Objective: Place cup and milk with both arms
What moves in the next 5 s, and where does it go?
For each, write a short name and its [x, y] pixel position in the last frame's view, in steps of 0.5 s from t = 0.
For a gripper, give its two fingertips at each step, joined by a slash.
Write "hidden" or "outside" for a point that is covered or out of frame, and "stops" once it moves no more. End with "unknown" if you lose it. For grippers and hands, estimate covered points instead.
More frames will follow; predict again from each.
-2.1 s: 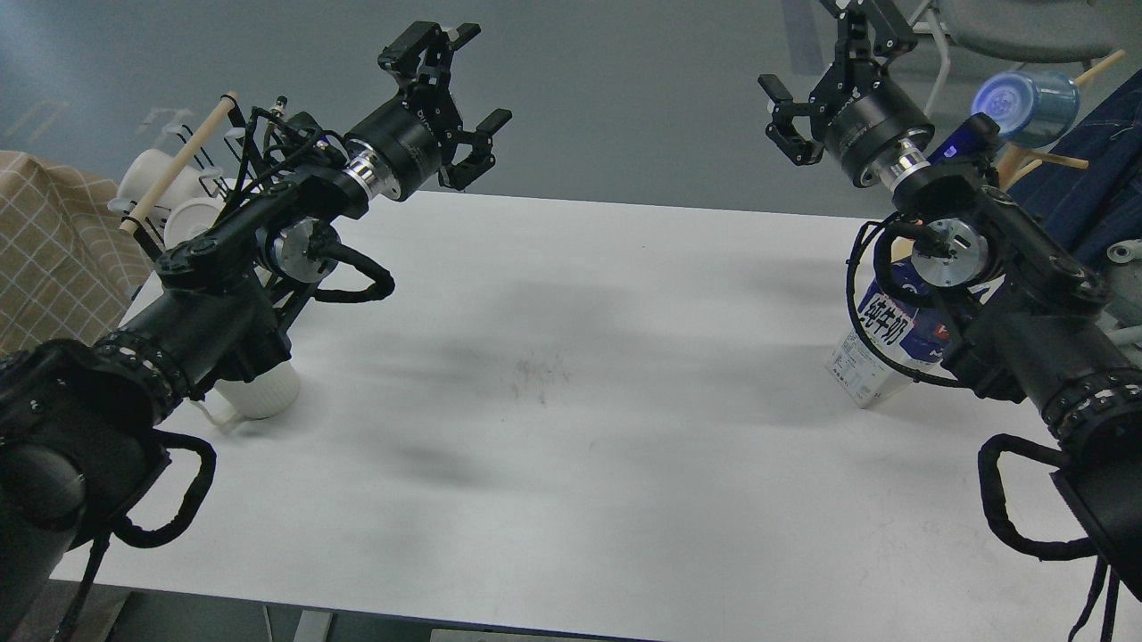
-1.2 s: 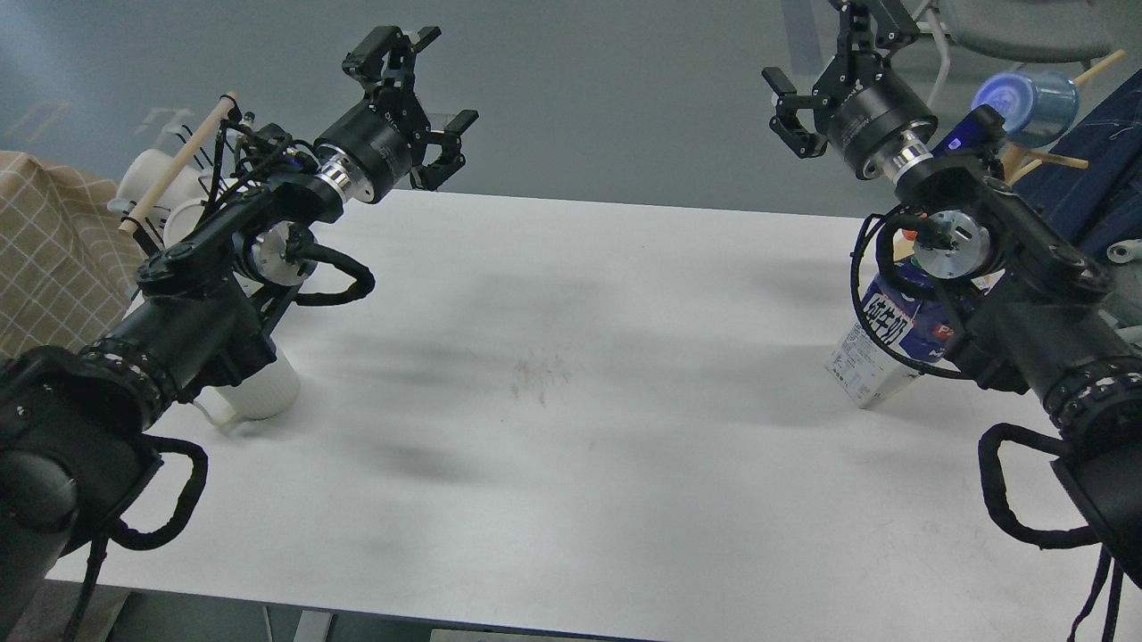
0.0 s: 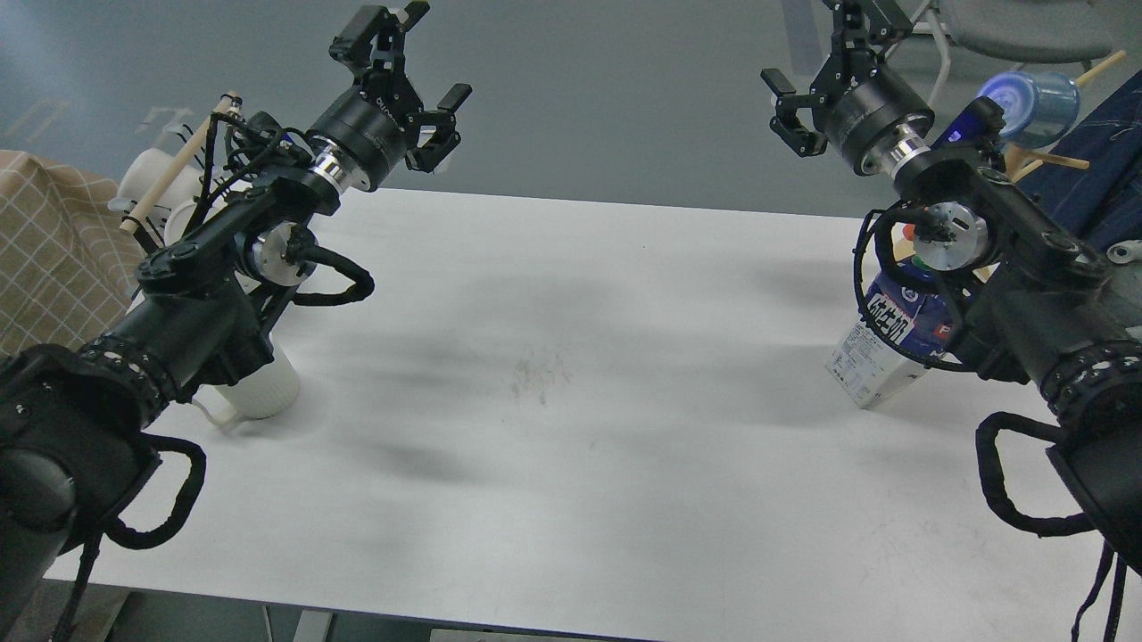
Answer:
white mug with dark interior: [246, 373] [246, 373] [246, 373] [246, 373] [246, 373] [246, 373] [246, 373] [246, 373] [247, 373] [249, 371] [288, 366]
robot's left gripper: [422, 11]/[463, 86] [426, 9]/[466, 85] [437, 9]/[475, 86] [439, 6]/[474, 84] [445, 17]/[455, 92] [328, 126]/[284, 142] [273, 280]/[216, 267] [231, 314]/[170, 309] [250, 356]/[191, 349] [241, 353]/[224, 352] [231, 352]/[231, 352]
robot's right gripper: outside/[776, 71] outside/[759, 72] outside/[757, 66] outside/[753, 67] outside/[752, 66] outside/[743, 65] outside/[734, 64] outside/[732, 69] outside/[730, 72] stops

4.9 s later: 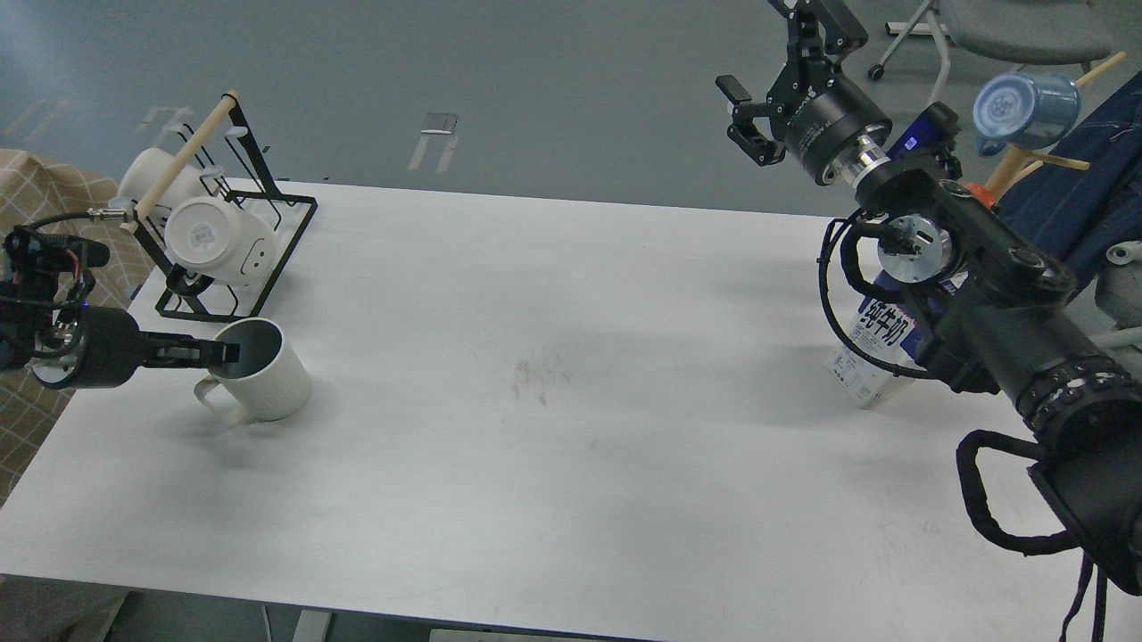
white mug with dark interior: [257, 371] [361, 354] [465, 338] [518, 346] [530, 361] [542, 376] stops
robot's left gripper: [230, 352]/[230, 352] [284, 334]/[284, 334] [427, 305]/[427, 305] [511, 321]/[511, 321] [523, 343]/[523, 343] [544, 360]/[510, 324] [556, 245]/[505, 213] outside/[452, 57] outside/[465, 50] outside/[470, 64] outside/[484, 74]
robot's right gripper: outside/[730, 78] outside/[729, 78] outside/[730, 59] outside/[710, 35] outside/[711, 45] outside/[710, 46] outside/[733, 41] outside [1025, 117]/[1087, 114] [1014, 315]/[1085, 275] [969, 354]/[1035, 321]

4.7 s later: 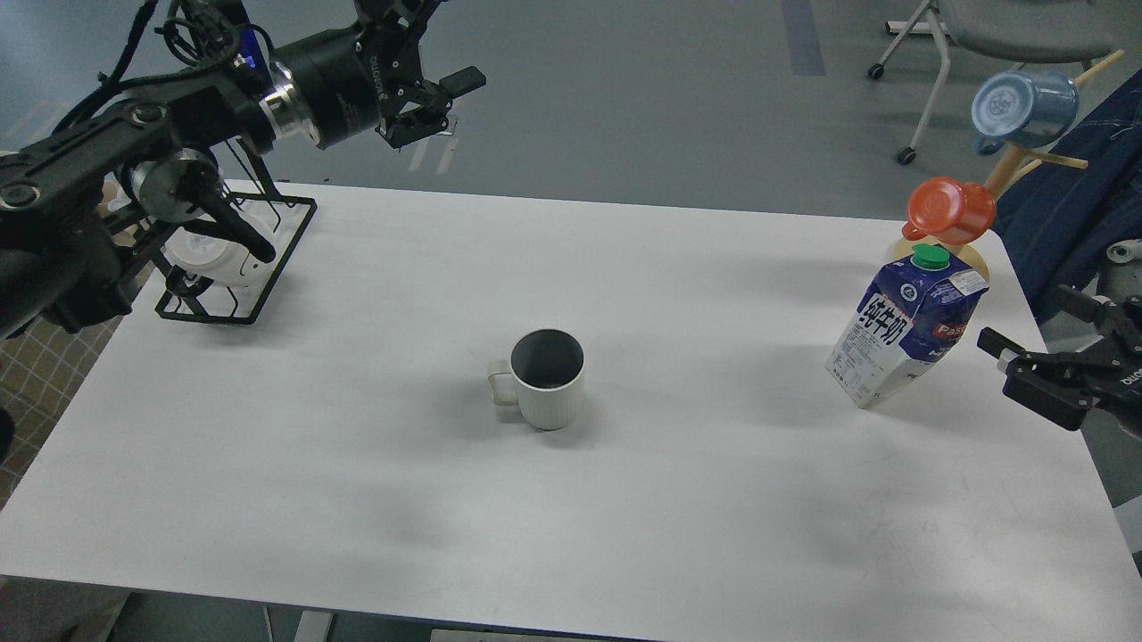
blue and white milk carton: [905, 328] [905, 328] [905, 328] [898, 319] [856, 299] [776, 293] [683, 300] [655, 305] [644, 312] [632, 309] [619, 310]
robot's right gripper: [991, 342]/[1059, 304] [954, 363]/[1018, 334] [916, 346]/[974, 322] [915, 338]/[916, 337] [883, 303]/[883, 303] [782, 298]/[782, 298] [691, 310]/[691, 310] [671, 311]/[671, 311] [663, 319]/[664, 318] [646, 316]/[647, 314] [626, 329]/[650, 306]

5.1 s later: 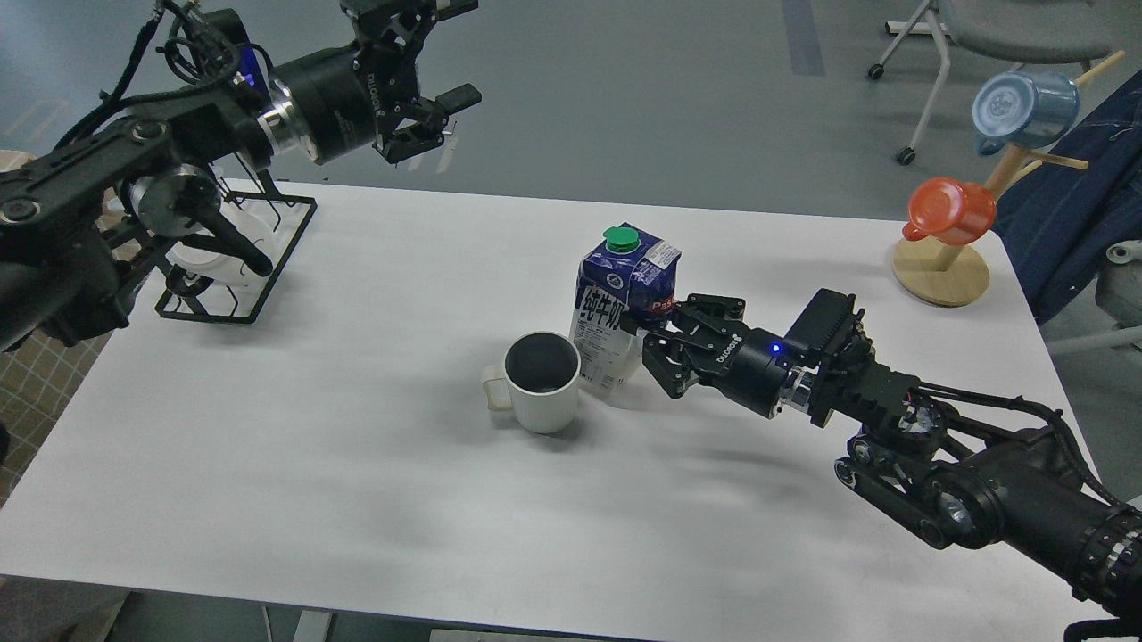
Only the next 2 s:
robot's left gripper: [469, 2]/[474, 89] outside/[472, 82] [466, 3]/[471, 90] outside/[467, 51] outside/[479, 37]
robot's right gripper: [624, 334]/[655, 304] [625, 340]/[665, 301] [705, 351]/[744, 305] [863, 107]/[891, 114] outside

